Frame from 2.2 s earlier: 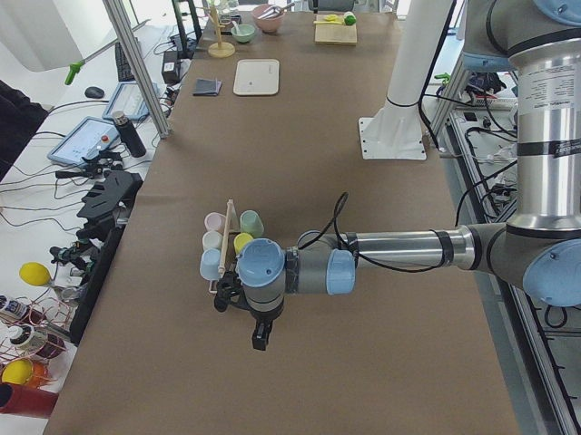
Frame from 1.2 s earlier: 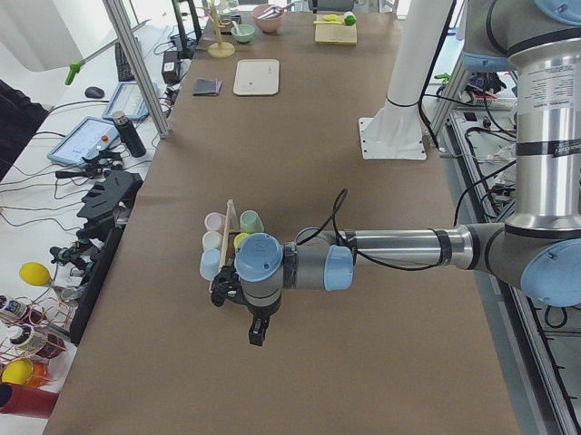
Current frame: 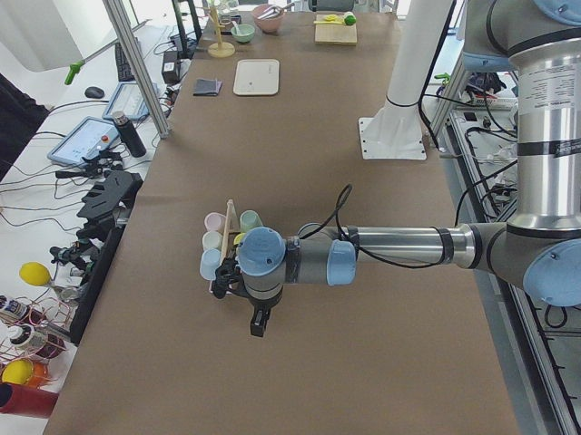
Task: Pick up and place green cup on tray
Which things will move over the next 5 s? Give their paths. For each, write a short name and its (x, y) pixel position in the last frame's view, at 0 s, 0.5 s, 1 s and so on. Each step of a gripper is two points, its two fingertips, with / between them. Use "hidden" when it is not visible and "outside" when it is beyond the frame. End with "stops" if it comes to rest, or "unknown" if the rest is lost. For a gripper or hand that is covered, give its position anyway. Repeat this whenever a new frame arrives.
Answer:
robot's left gripper: (262, 327)/(272, 293) (262, 328)/(271, 295) (263, 336)/(272, 302) (263, 338)/(271, 304) (260, 327)/(270, 294) (269, 285)/(282, 257) (279, 249)/(298, 231) (271, 221)/(295, 215) (261, 209)/(286, 205) (263, 192)/(289, 191) (265, 189)/(291, 190)
robot's right gripper: (315, 12)/(315, 4) (314, 10)/(313, 3) (306, 8)/(306, 1) (286, 13)/(286, 8) (263, 35)/(264, 30) (254, 53)/(255, 49) (256, 58)/(257, 53) (260, 58)/(261, 53) (264, 58)/(264, 54) (263, 60)/(263, 56) (263, 64)/(263, 61)

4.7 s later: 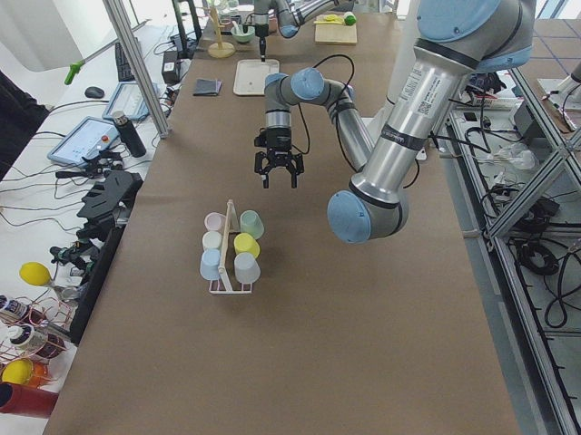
cream tray: (257, 77) (257, 77) (257, 78) (256, 79) (256, 81) (255, 81) (254, 82) (250, 87) (251, 105) (261, 126) (271, 137)
robot's left gripper: (267, 190)/(293, 189) (266, 189)/(292, 191) (270, 192)/(296, 198) (265, 196)/(291, 206) (249, 192)/(271, 206) (250, 202)/(272, 216) (253, 209)/(276, 222) (254, 212)/(276, 224) (254, 213)/(276, 226) (254, 215)/(276, 228) (250, 214)/(271, 228)
robot's right gripper: (263, 61)/(263, 58) (263, 64)/(263, 61) (261, 64)/(261, 63) (260, 64)/(260, 63) (261, 65)/(261, 64) (261, 65)/(261, 64) (260, 65)/(260, 64) (258, 68)/(258, 68) (256, 84)/(257, 84) (270, 106)/(270, 106) (276, 114)/(276, 114)

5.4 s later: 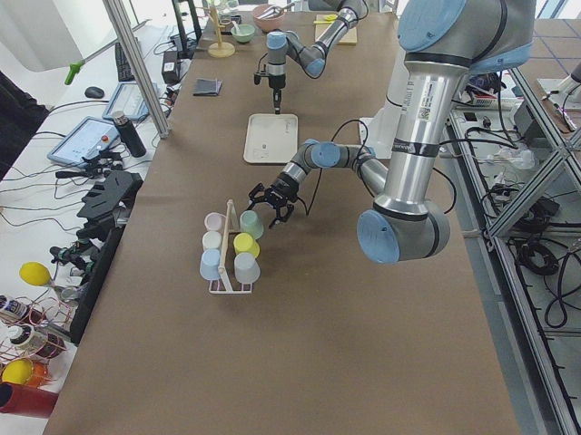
pale green cup: (251, 225) (251, 225) (251, 226) (251, 228) (251, 229) (244, 234) stops
robot's left gripper: (248, 213)/(268, 228) (247, 215)/(268, 230) (246, 216)/(266, 231) (246, 216)/(266, 231) (245, 218)/(264, 232) (248, 225)/(254, 230) (250, 225)/(250, 226) (242, 216)/(257, 229) (240, 216)/(260, 232) (237, 220)/(258, 236) (234, 225)/(254, 240)
robot's right gripper: (277, 114)/(277, 113) (268, 103)/(269, 98) (257, 60)/(256, 51) (274, 15)/(271, 6) outside outside (288, 6)/outside (290, 10)/(289, 4) (299, 12)/(298, 6) stops

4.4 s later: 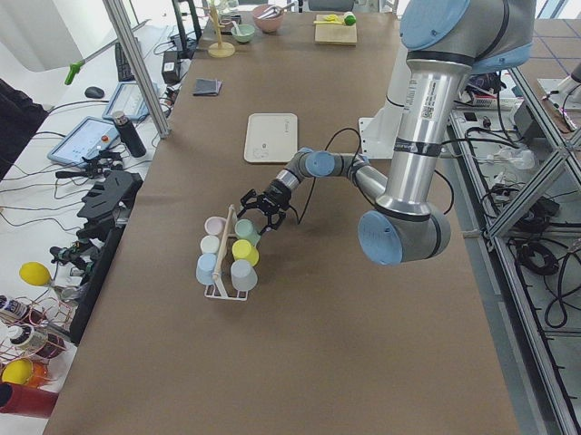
pale green cup: (247, 233) (246, 232) (245, 232) (244, 232) (243, 228) (241, 225) (240, 221) (239, 219) (238, 215) (241, 207) (244, 199)
robot's left gripper: (239, 219)/(259, 235) (234, 224)/(254, 240) (233, 225)/(253, 241) (232, 230)/(250, 243) (233, 231)/(248, 243) (231, 225)/(246, 237) (231, 220)/(245, 232) (229, 216)/(243, 228) (227, 214)/(241, 226) (229, 209)/(242, 222) (231, 205)/(244, 218)

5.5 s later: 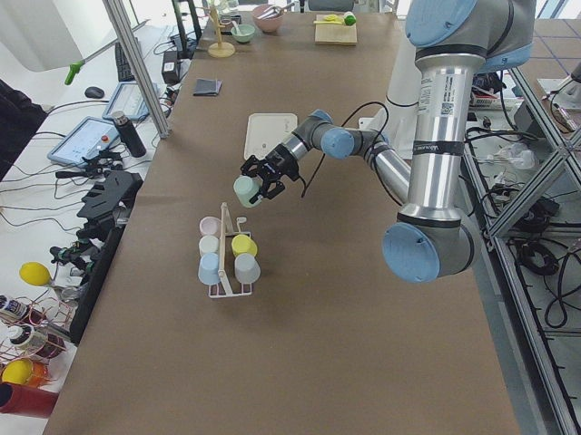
pale green cup: (247, 190) (258, 182) (270, 174) (281, 165) (283, 145) (283, 126) (278, 108) (277, 108) (271, 110) (264, 113) (256, 116)
robot's left gripper: (236, 189)/(249, 203) (241, 176)/(253, 192) (251, 170)/(263, 184) (270, 161)/(283, 169) (278, 148)/(291, 150) (272, 127)/(284, 125) (270, 110)/(281, 107) (270, 112)/(282, 107) (268, 118)/(279, 111) (255, 121)/(266, 114) (249, 121)/(259, 114)

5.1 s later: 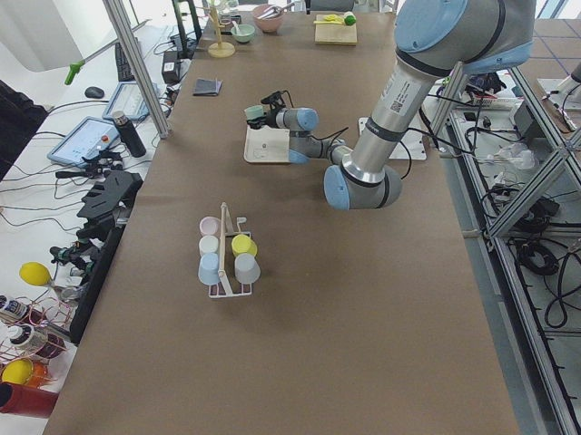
pale green cup: (255, 117) (256, 123) (261, 122) (264, 122) (265, 123) (266, 125) (267, 128) stops
robot's left gripper: (248, 122)/(259, 116) (249, 129)/(259, 123) (255, 130)/(265, 124) (259, 123)/(270, 116) (260, 124)/(271, 118) (260, 128)/(271, 122) (260, 129)/(270, 122) (259, 129)/(274, 120) (260, 127)/(275, 117) (262, 119)/(278, 110) (248, 99)/(265, 90)

